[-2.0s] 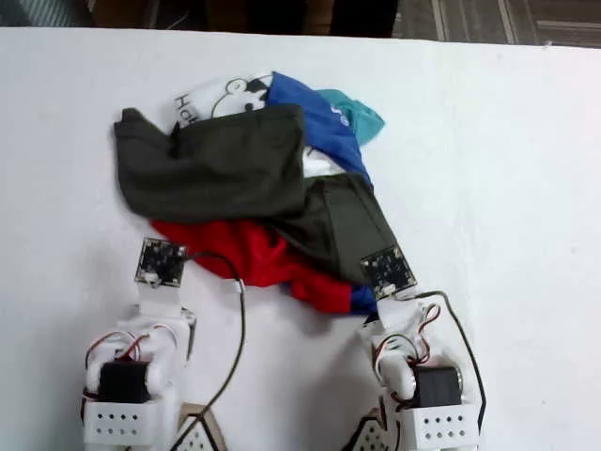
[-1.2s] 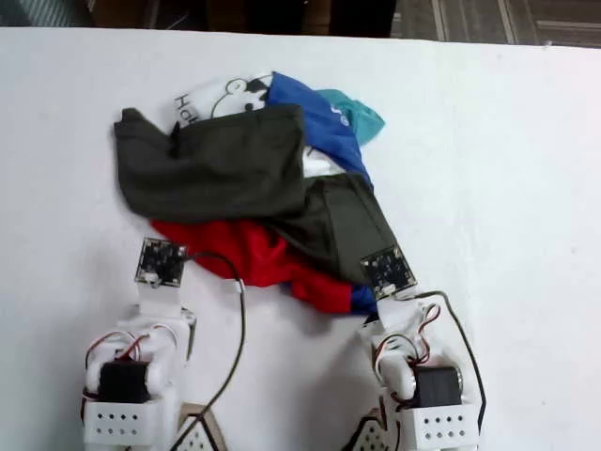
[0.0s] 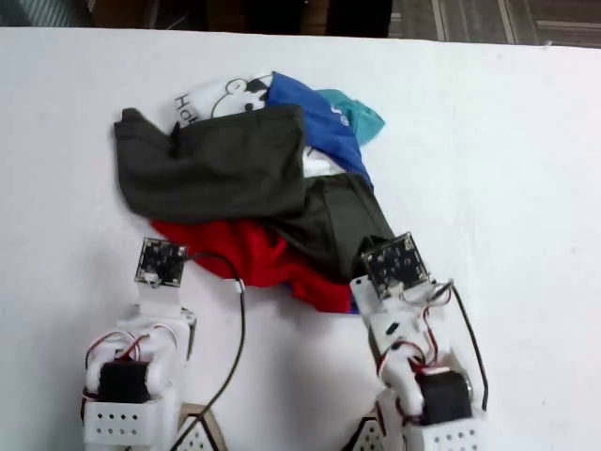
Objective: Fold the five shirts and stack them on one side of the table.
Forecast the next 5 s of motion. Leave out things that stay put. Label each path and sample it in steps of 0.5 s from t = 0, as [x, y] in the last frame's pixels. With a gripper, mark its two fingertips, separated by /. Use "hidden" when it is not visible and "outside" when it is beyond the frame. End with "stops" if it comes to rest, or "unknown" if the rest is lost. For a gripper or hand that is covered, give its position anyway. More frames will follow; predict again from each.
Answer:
dark olive garment: [249, 186] [249, 186] [249, 186] [249, 186] [249, 186] [249, 186] [248, 191] [203, 197] [89, 211] [34, 227] [34, 227]
white printed shirt: [255, 144] [255, 144] [255, 144] [255, 144] [255, 144] [255, 144] [254, 145] [238, 151] [204, 163] [188, 169] [188, 169]
blue shirt: [331, 188] [331, 188] [331, 188] [331, 188] [331, 188] [331, 188] [329, 188] [322, 187] stops
left gripper: [163, 315]/[173, 316] [163, 315]/[173, 316] [163, 315]/[173, 316] [148, 267]/[177, 280] [134, 221]/[184, 246] [188, 200]/[242, 210] [223, 187]/[252, 195] [186, 167]/[199, 172] [65, 171]/[74, 171] outside outside
right gripper: [376, 237]/[365, 241] [357, 218]/[346, 224] [355, 222]/[344, 227] [367, 220]/[356, 225] stops

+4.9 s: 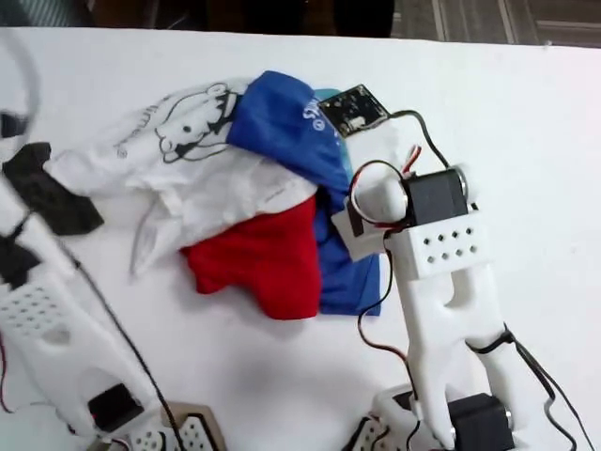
dark olive garment: [34, 227] [34, 227] [34, 227] hidden hidden hidden hidden hidden hidden hidden [21, 207]
white printed shirt: [188, 169] [187, 169] [186, 169] [163, 168] [126, 166] [97, 168] [82, 176] [80, 177] [84, 167] [98, 145] [224, 142]
red shirt: [257, 253] [257, 252] [257, 252] [206, 247] [121, 239] [54, 250] [11, 287] [12, 308] [15, 301] [21, 282] [33, 260]
blue shirt: [317, 186] [317, 186] [317, 186] [275, 203] [204, 231] [144, 254] [100, 270] [100, 270] [102, 270] [103, 270] [99, 272]
teal shirt: [338, 130] [338, 130] [338, 130] [311, 160] [266, 211] [217, 249] [164, 268] stops
left gripper: outside outside [222, 229]/[249, 246] [170, 219]/[193, 232] [84, 203]/[100, 207] [33, 193]/[44, 193] outside outside [47, 195]/[59, 195] [83, 125]/[95, 127] [215, 92]/[226, 98]
right gripper: [367, 219]/[356, 225] [367, 219]/[356, 225] [367, 219]/[356, 225] [367, 219]/[356, 225] [368, 219]/[357, 225] [355, 219]/[344, 225] [323, 220]/[313, 226] [267, 219]/[257, 226] [283, 219]/[274, 227] [305, 212]/[295, 218] [394, 200]/[383, 202]

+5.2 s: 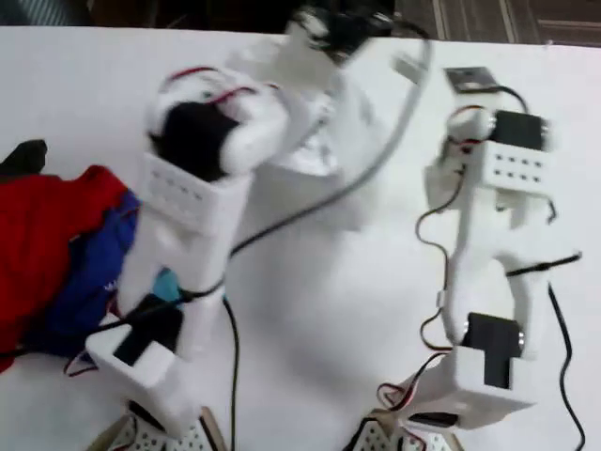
dark olive garment: [21, 207] [21, 207] [21, 207] [21, 207] [11, 193] stops
white printed shirt: [305, 146] [338, 226] [336, 225] [336, 225] [336, 225] [336, 225] [336, 225] [338, 223] [343, 220] [354, 222] [378, 231]
red shirt: [39, 251] [39, 251] [39, 251] [35, 251] [11, 221] [16, 209] stops
blue shirt: [96, 274] [96, 274] [96, 274] [92, 274] [42, 274] [38, 280] stops
teal shirt: [164, 268] [164, 268] [164, 268] [160, 267] [75, 252] stops
left gripper: [293, 89]/[304, 97] [317, 200]/[341, 218] [195, 214]/[222, 238] [142, 261]/[161, 280] [56, 267]/[73, 272] [21, 246]/[42, 252] [46, 277]/[65, 281] [62, 297]/[78, 299] [62, 298]/[78, 300] [73, 280]/[92, 285] [101, 238]/[129, 249]
right gripper: [448, 195]/[437, 194] [463, 202]/[452, 199] [438, 193]/[426, 193] [409, 207]/[394, 209] [376, 235]/[352, 242] [318, 243]/[289, 264] [280, 242]/[258, 259] [266, 226]/[252, 237] [280, 188]/[271, 193] [322, 175]/[312, 179] [425, 203]/[416, 203]

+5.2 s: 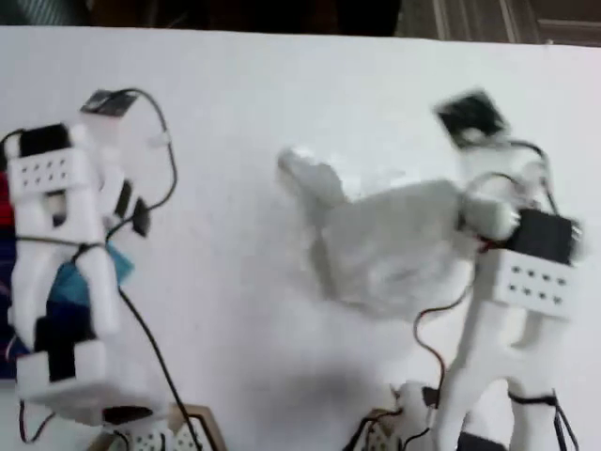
white printed shirt: [387, 235] [420, 244] [417, 248] [413, 249] [413, 248] [413, 247] [413, 247] [413, 247] [410, 245] [403, 246] [378, 272]
left gripper: [113, 222]/[144, 235] [215, 181]/[244, 193] [309, 164]/[337, 174] [331, 172]/[358, 183] [274, 161]/[304, 172] [239, 155]/[270, 165] [239, 155]/[269, 165] [239, 155]/[269, 165] [220, 152]/[253, 159] [183, 144]/[218, 147] [230, 145]/[265, 156]
right gripper: [467, 214]/[457, 212] [520, 258]/[507, 254] [512, 270]/[491, 264] [489, 273]/[465, 267] [456, 265]/[432, 264] [433, 263]/[408, 266] [419, 261]/[392, 267] [422, 261]/[405, 265] [417, 249]/[407, 252] [400, 205]/[390, 209] [399, 195]/[389, 200]

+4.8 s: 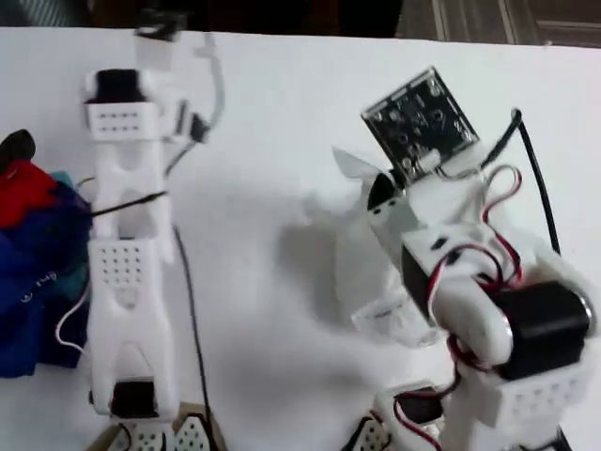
white printed shirt: [399, 252] [371, 275] [364, 277] [363, 277] [356, 277] [318, 267] [253, 238] [250, 238] [255, 237] [277, 230] [293, 236]
left gripper: [165, 139]/[202, 142] [251, 194]/[280, 213] [287, 227]/[310, 247] [301, 233]/[317, 246] [287, 233]/[295, 240] [219, 202]/[229, 207] [140, 186]/[150, 188] [135, 186]/[146, 188] [135, 186]/[146, 188] [136, 189]/[146, 191] [141, 206]/[151, 209]
right gripper: [389, 172]/[379, 177] [436, 230]/[423, 236] [480, 258]/[464, 263] [492, 260]/[476, 264] [490, 260]/[474, 264] [466, 258]/[449, 263] [368, 252]/[345, 264] [297, 256]/[275, 273] [291, 246]/[282, 253] [369, 210]/[360, 213] [413, 240]/[404, 241]

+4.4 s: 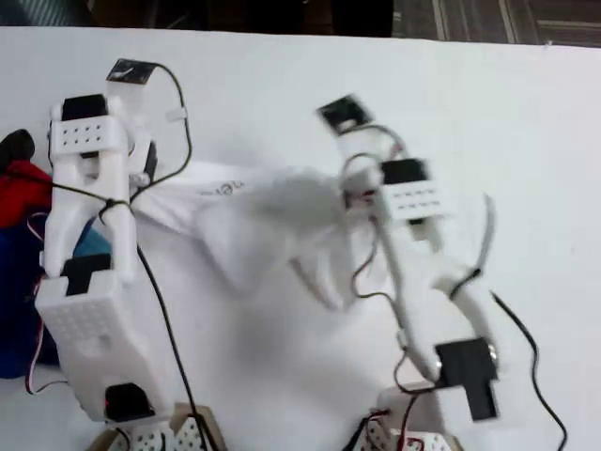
white printed shirt: [274, 228] [290, 235] [305, 241] [300, 236] [287, 235] [294, 244] stops
left gripper: [135, 186]/[146, 188] [140, 203]/[150, 206] [146, 220]/[155, 224] [157, 220]/[166, 224] [157, 220]/[166, 224] [157, 220]/[166, 224] [157, 220]/[166, 224] [157, 220]/[166, 224] [153, 221]/[163, 224] [150, 222]/[159, 225] [148, 223]/[158, 225]
right gripper: [361, 204]/[351, 208] [404, 234]/[395, 235] [448, 264]/[439, 263] [441, 251]/[432, 254] [401, 249]/[391, 255] [403, 256]/[376, 266] [318, 226]/[295, 241] [291, 209]/[270, 226] [282, 214]/[263, 230] [273, 219]/[255, 233] [267, 224]/[255, 233]

